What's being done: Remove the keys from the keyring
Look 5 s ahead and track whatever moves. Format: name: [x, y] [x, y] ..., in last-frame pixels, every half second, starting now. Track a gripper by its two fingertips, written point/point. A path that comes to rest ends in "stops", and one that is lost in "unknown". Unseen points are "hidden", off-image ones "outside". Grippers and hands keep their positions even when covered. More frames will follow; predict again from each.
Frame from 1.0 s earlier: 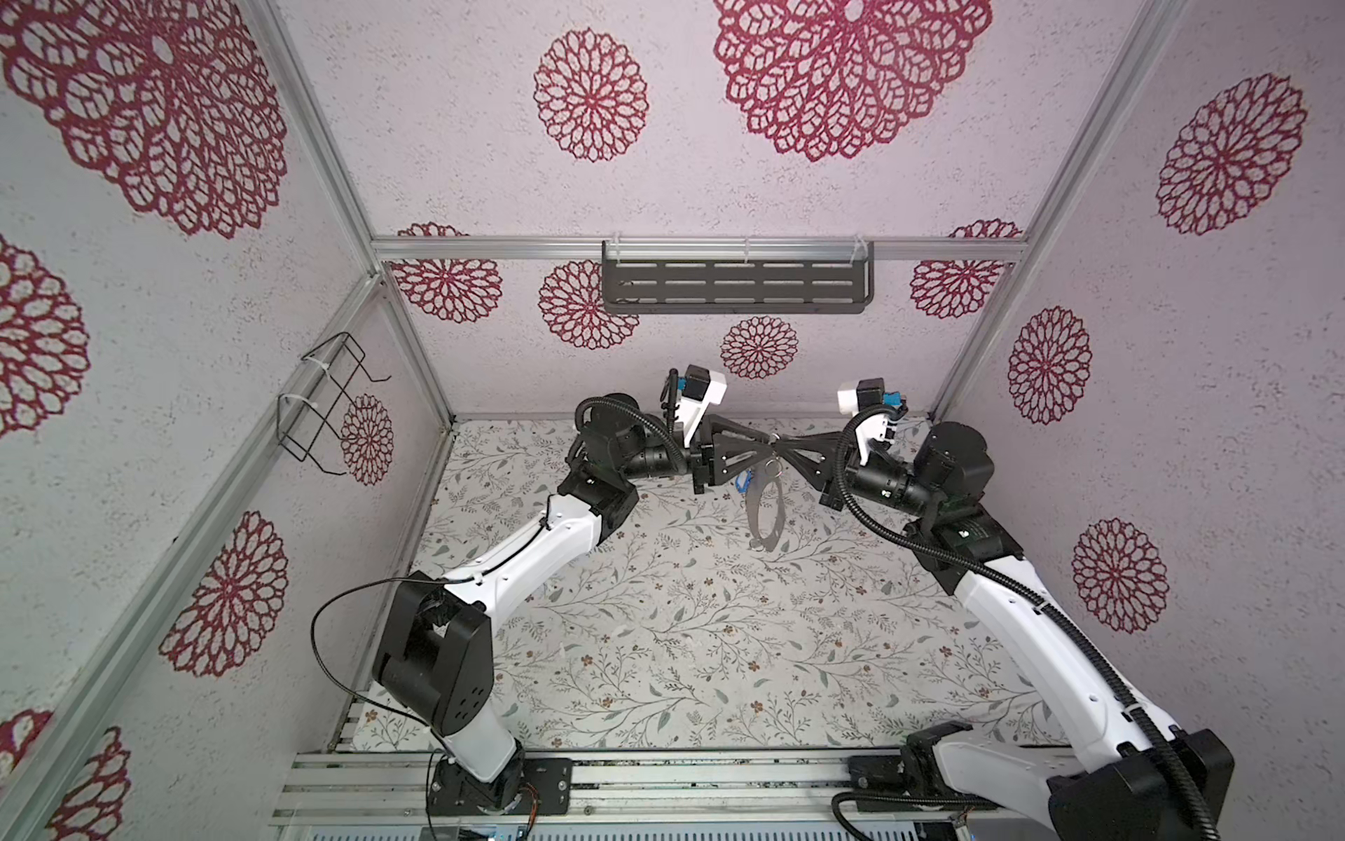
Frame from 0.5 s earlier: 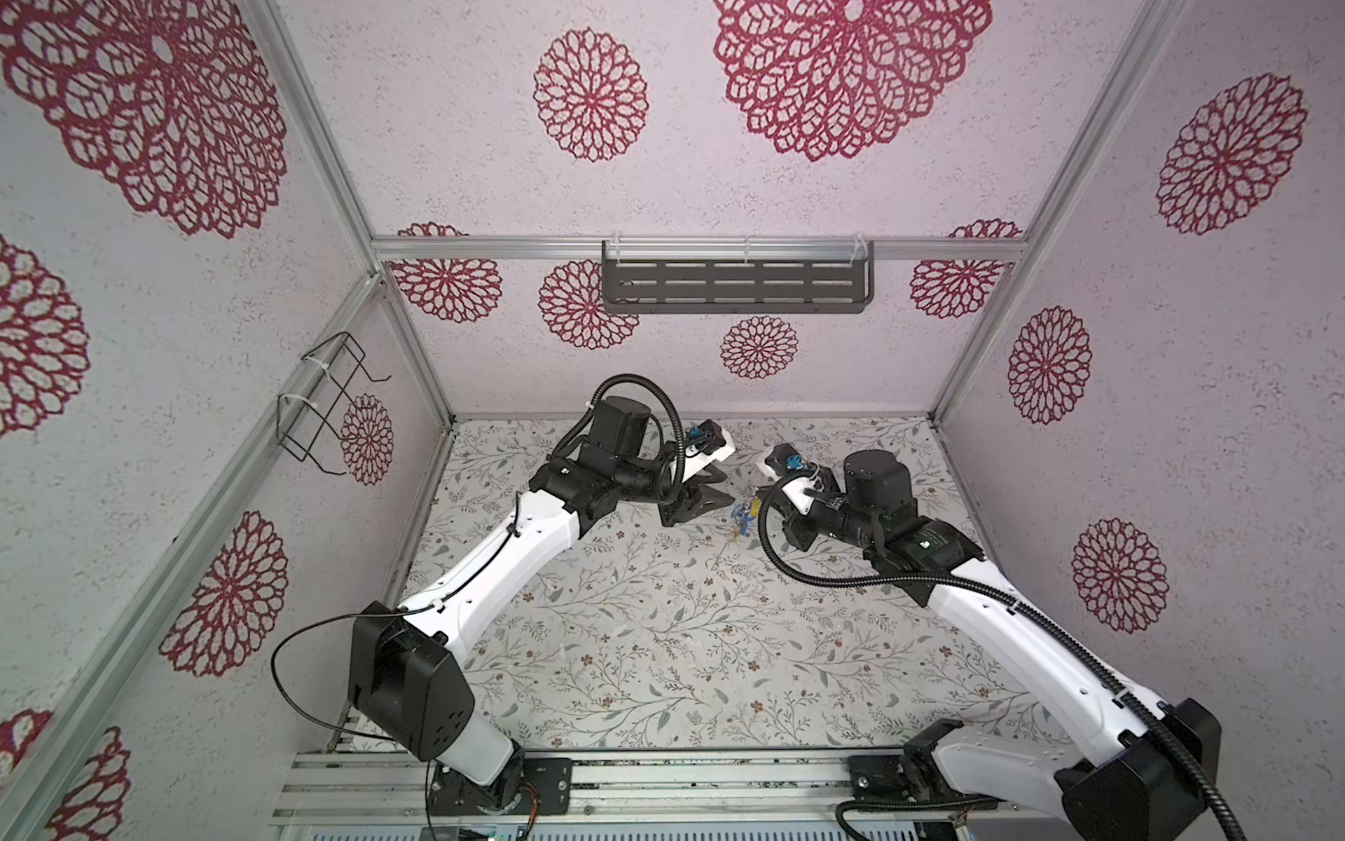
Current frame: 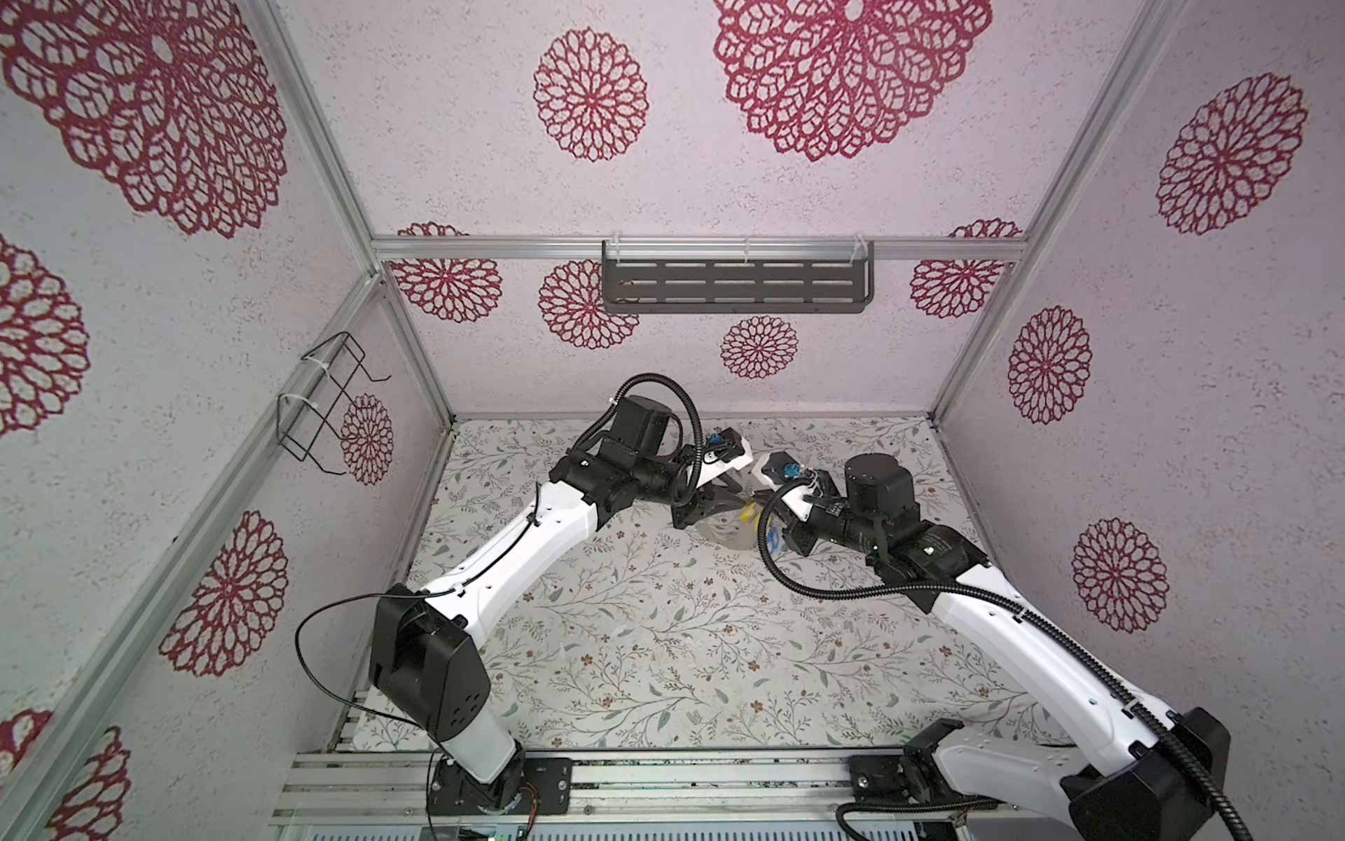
grey keyring plate with colored tags: [738, 528] [739, 535] [740, 540] [740, 545] [743, 539] [751, 530] [710, 514] [674, 539] [688, 528] [710, 510] [703, 523]
small key with yellow tag: [748, 511] [750, 514] hidden hidden [765, 509] [770, 504] [751, 502] hidden [759, 517] [788, 540] hidden
robot's left gripper: [741, 492]/[744, 506] [746, 492]/[749, 506] [750, 495]/[752, 505] [752, 499]/[752, 500] [755, 495]/[755, 496] [755, 489]/[756, 489] [714, 487]/[714, 488] [674, 497]/[674, 497] [680, 489]/[680, 490] [694, 481]/[695, 481] [696, 487]/[697, 487]
robot's right gripper: [755, 498]/[755, 498] [753, 503]/[753, 502] [753, 500]/[753, 499] [755, 497]/[756, 496] [791, 473]/[806, 460] [780, 485]/[792, 473] [765, 500]/[777, 500] [712, 494]/[721, 496] [758, 526]/[768, 529] [793, 518]/[803, 522] [790, 531]/[797, 536]

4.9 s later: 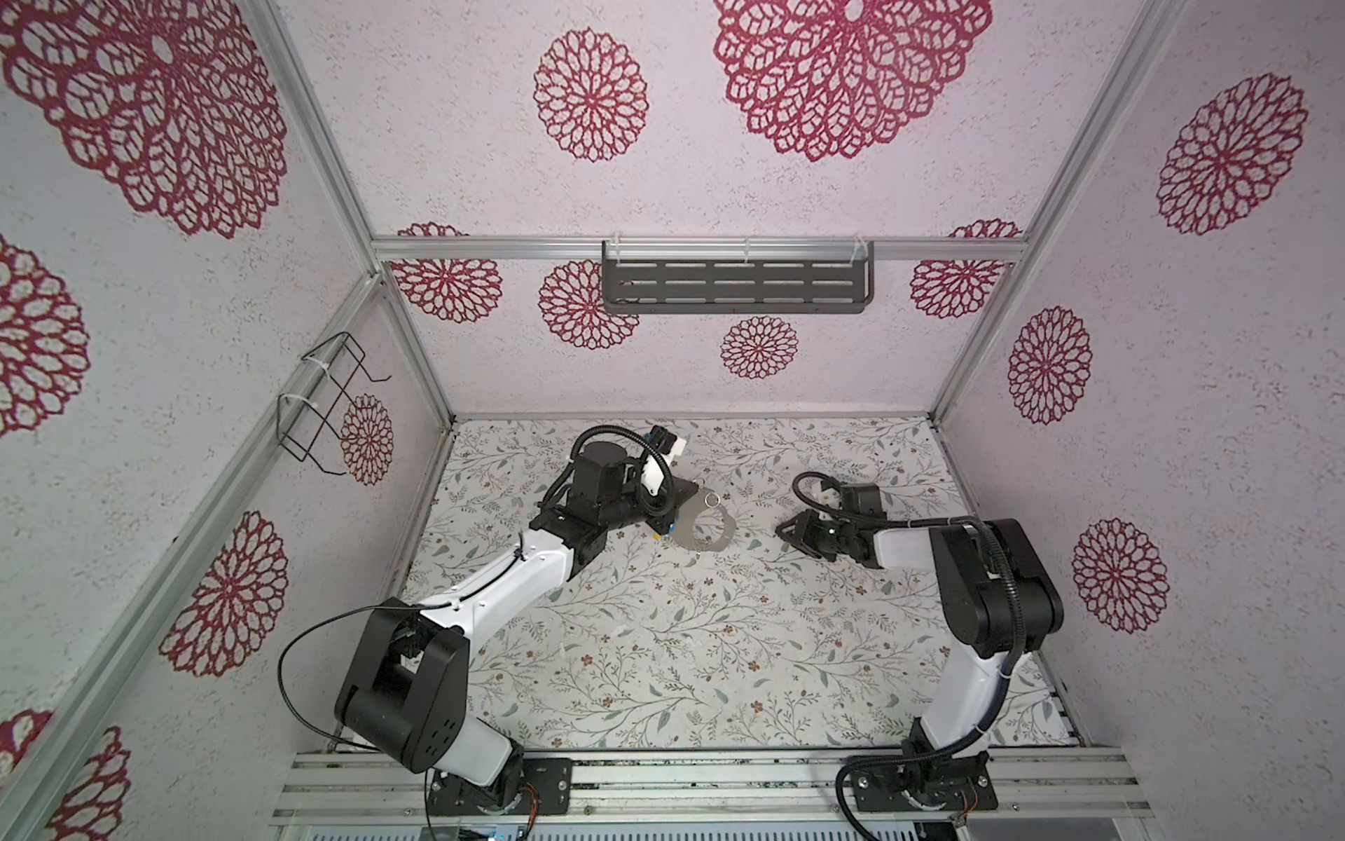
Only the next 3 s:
robot's left gripper: [695, 488]/[696, 488] [711, 481]/[712, 481] [708, 496]/[708, 496] [627, 529]/[662, 537] [520, 514]/[576, 522] [471, 530]/[526, 522] [452, 542]/[503, 526]
robot's right gripper: [778, 529]/[786, 534] [819, 533]/[828, 539] [824, 521]/[834, 527] [838, 508]/[855, 515] [896, 547]/[926, 556] [890, 539]/[924, 547] [881, 533]/[935, 547]

